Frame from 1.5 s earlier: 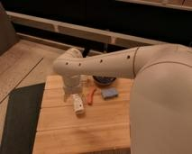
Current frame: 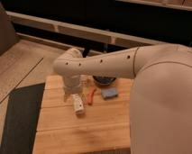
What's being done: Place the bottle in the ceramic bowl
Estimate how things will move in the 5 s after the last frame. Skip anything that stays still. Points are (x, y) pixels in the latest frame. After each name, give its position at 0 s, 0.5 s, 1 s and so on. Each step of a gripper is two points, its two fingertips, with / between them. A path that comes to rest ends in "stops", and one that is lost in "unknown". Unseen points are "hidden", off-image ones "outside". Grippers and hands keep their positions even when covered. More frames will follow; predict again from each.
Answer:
robot's right gripper: (67, 101)/(86, 99) (67, 101)/(86, 99) (67, 92)/(85, 89) (68, 79)/(86, 77) (72, 87)/(89, 85) (70, 92)/(86, 91) (67, 94)/(83, 94) (67, 92)/(83, 90) (69, 93)/(85, 90) (69, 98)/(84, 94) (74, 103)/(85, 100)

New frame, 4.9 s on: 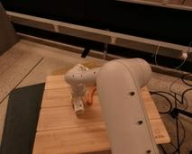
white plastic bottle: (78, 102) (78, 97) (76, 91) (86, 84) (91, 81) (99, 75) (102, 69) (106, 68) (108, 68) (107, 69) (106, 70)
robot's right gripper: (73, 103)/(86, 100) (77, 98)/(80, 98) (75, 91)/(76, 91) (86, 84)/(87, 84) (93, 82)/(94, 82) (100, 75)/(101, 75) (104, 67)/(105, 67) (106, 66)/(107, 66) (106, 68)/(107, 68) (103, 70)/(106, 71) (98, 69)/(111, 71)

